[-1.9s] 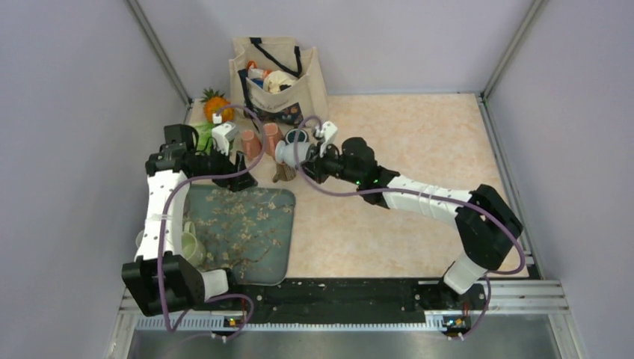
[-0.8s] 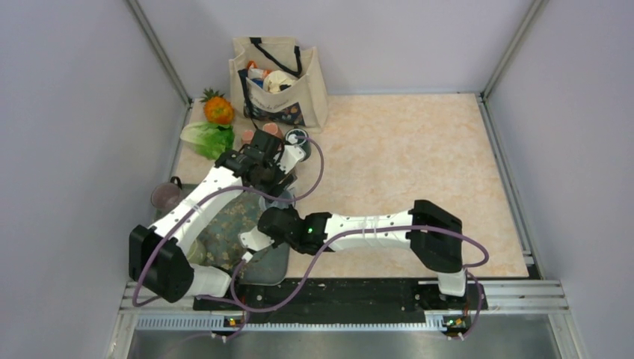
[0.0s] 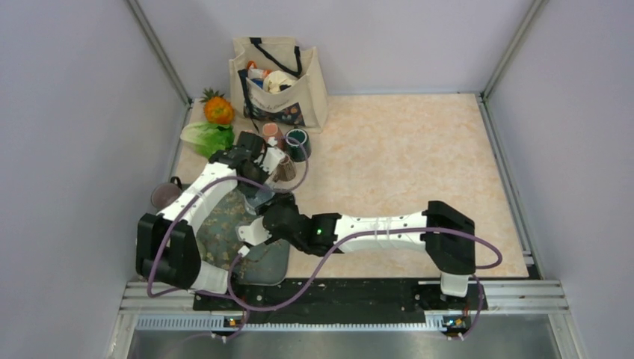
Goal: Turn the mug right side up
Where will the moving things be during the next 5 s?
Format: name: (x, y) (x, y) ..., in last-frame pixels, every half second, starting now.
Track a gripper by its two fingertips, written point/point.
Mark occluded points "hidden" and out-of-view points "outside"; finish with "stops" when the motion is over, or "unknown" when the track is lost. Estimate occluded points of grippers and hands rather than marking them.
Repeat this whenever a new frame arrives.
pale blue mug: (260, 199) (211, 202) (203, 203) (200, 202) (199, 202) hidden hidden (199, 202) stops
brown ribbed mug: (284, 168) (284, 168) (284, 168) (284, 168) (286, 167) (290, 165) (294, 163) (305, 147) (310, 141) (288, 146) hidden
robot's left gripper: (250, 192)/(252, 194) (200, 201)/(203, 202) (188, 203)/(200, 204) (190, 172)/(211, 178) (266, 173)/(278, 183) (273, 175)/(278, 180) (286, 178)/(286, 178) (301, 158)/(302, 159) (309, 162)/(309, 162) (254, 154)/(275, 165) (220, 158)/(244, 164)
robot's right gripper: (280, 211)/(276, 195) (275, 217)/(272, 199) (280, 203)/(283, 180) (294, 188)/(304, 165) (327, 172)/(344, 154) (330, 174)/(348, 156) (329, 169)/(350, 154) (314, 158)/(323, 153) (312, 149)/(312, 149) (311, 147)/(313, 145) (285, 221)/(284, 219)

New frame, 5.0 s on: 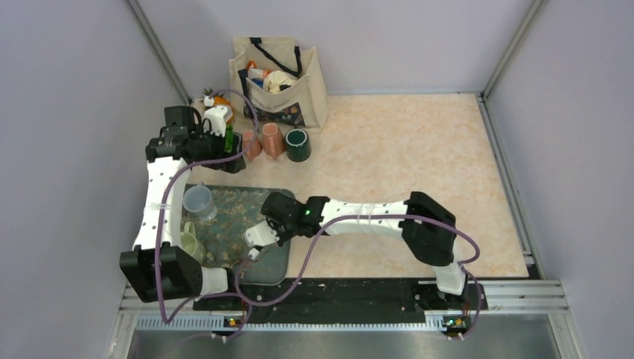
brown ribbed mug: hidden (285, 209) hidden hidden hidden (226, 198) stops
large pink mug: (272, 140) (272, 140) (272, 140) (272, 140) (272, 140) (272, 140) (272, 140) (272, 140) (272, 140) (274, 144) (276, 115)
robot's left gripper: (221, 159)/(245, 165) (259, 189)/(275, 201) (271, 206)/(277, 212) (267, 204)/(267, 204) (228, 197)/(228, 197) (210, 196)/(226, 201) (214, 171)/(232, 176) (210, 163)/(230, 164) (212, 162)/(232, 164) (220, 161)/(240, 162) (241, 147)/(255, 142)
robot's right gripper: (286, 222)/(285, 220) (289, 223)/(288, 221) (287, 222)/(286, 221) (286, 216)/(278, 207) (281, 211)/(274, 197) (290, 205)/(287, 179) (297, 158)/(318, 138) (267, 152)/(281, 147) (270, 150)/(275, 149) (274, 156)/(276, 156) (276, 133)/(278, 132)

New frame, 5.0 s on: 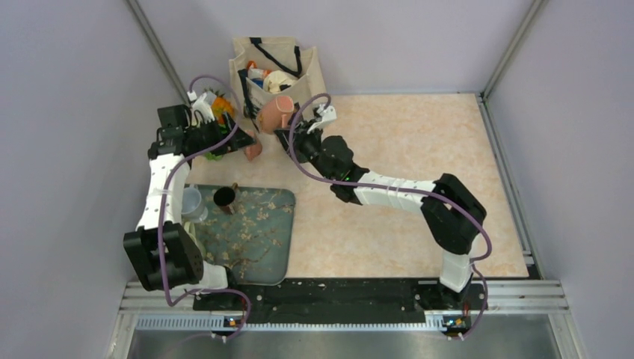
large pink mug: (276, 113) (274, 107) (269, 104) (263, 106) (259, 124) (253, 183) (245, 218) (238, 236) stops
robot's left gripper: (242, 144)/(256, 140) (251, 119)/(259, 117) (259, 114)/(263, 112) (258, 110)/(259, 110) (254, 120)/(254, 120) (266, 175)/(268, 176) (247, 232)/(248, 233) (244, 247)/(244, 248) (247, 218)/(252, 236) (232, 139)/(255, 152) (239, 145)/(253, 149)
robot's right gripper: (276, 129)/(278, 129) (275, 124)/(277, 124) (270, 124)/(272, 124) (264, 122)/(264, 122) (268, 145)/(273, 153) (301, 150)/(324, 148) (337, 151)/(364, 149) (340, 152)/(367, 150) (343, 149)/(371, 147) (342, 153)/(370, 149) (343, 156)/(371, 151)

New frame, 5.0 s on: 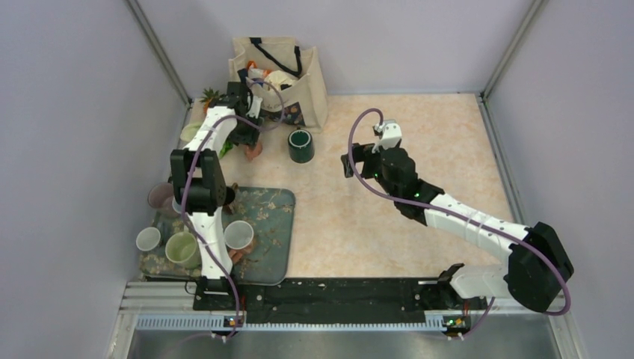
small pink mug: (252, 145) (256, 142) (258, 140) (260, 147) (269, 150) (282, 152) (290, 151) (295, 150) (283, 180) hidden hidden
robot's left gripper: (238, 145)/(253, 149) (248, 147)/(252, 148) (250, 146)/(254, 146) (252, 149)/(255, 150) (264, 171)/(267, 171) (272, 158)/(275, 158) (283, 161)/(285, 162) (254, 164)/(267, 166) (272, 158)/(290, 173) (280, 175)/(286, 182) (279, 189)/(279, 189)
robot's right gripper: (343, 156)/(371, 151) (343, 156)/(371, 151) (345, 156)/(373, 151) (348, 152)/(377, 147) (315, 171)/(336, 165) (296, 159)/(308, 160) (291, 148)/(292, 148) (299, 154)/(300, 154) (283, 195)/(284, 194) (285, 196)/(286, 195) (282, 207)/(283, 200)

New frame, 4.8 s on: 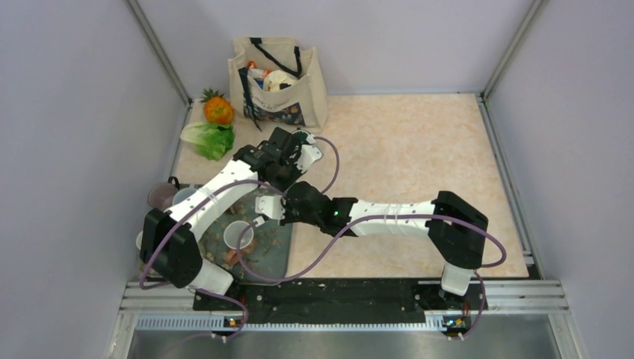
dark green mug: (301, 146) (301, 146) (301, 146) (301, 146) (301, 146) (300, 164) (300, 180) (304, 183) (305, 184) stops
robot's left gripper: (284, 186)/(284, 186) (255, 200)/(255, 200) (238, 199)/(244, 202) (245, 167)/(266, 179) (288, 137)/(309, 146) (293, 136)/(312, 145) (295, 166)/(302, 185) (301, 152)/(313, 169) (300, 162)/(312, 167) (315, 178)/(316, 178) (320, 178)/(322, 178)
robot's right gripper: (285, 201)/(285, 200) (275, 207)/(276, 193) (273, 207)/(275, 189) (303, 178)/(316, 157) (341, 164)/(363, 151) (344, 168)/(365, 156) (343, 168)/(365, 155) (345, 171)/(367, 158) (348, 169)/(370, 157) (349, 171)/(371, 159) (343, 176)/(365, 166)

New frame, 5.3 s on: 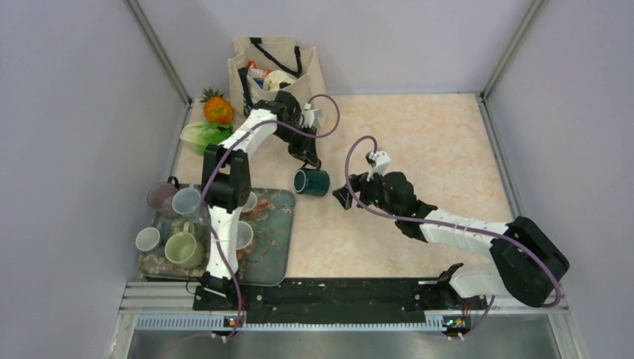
dark green mug: (312, 181) (315, 178) (319, 177) (324, 178) (310, 192) (293, 207) (275, 216) stops
robot's left gripper: (317, 165)/(319, 165) (320, 162)/(321, 162) (327, 158)/(328, 158) (325, 158)/(330, 159) (287, 143)/(300, 146) (233, 143)/(251, 146) (228, 149)/(247, 153) (227, 147)/(246, 152) (227, 145)/(246, 150) (224, 155)/(246, 156) (206, 174)/(234, 169)
robot's right gripper: (334, 191)/(353, 183) (324, 187)/(339, 183) (320, 181)/(324, 178) (324, 180)/(325, 180) (317, 193)/(318, 191) (296, 232)/(295, 230) (279, 234)/(278, 232) (276, 237)/(273, 226) (278, 232)/(275, 201) (379, 158)/(409, 149) (427, 178)/(459, 182)

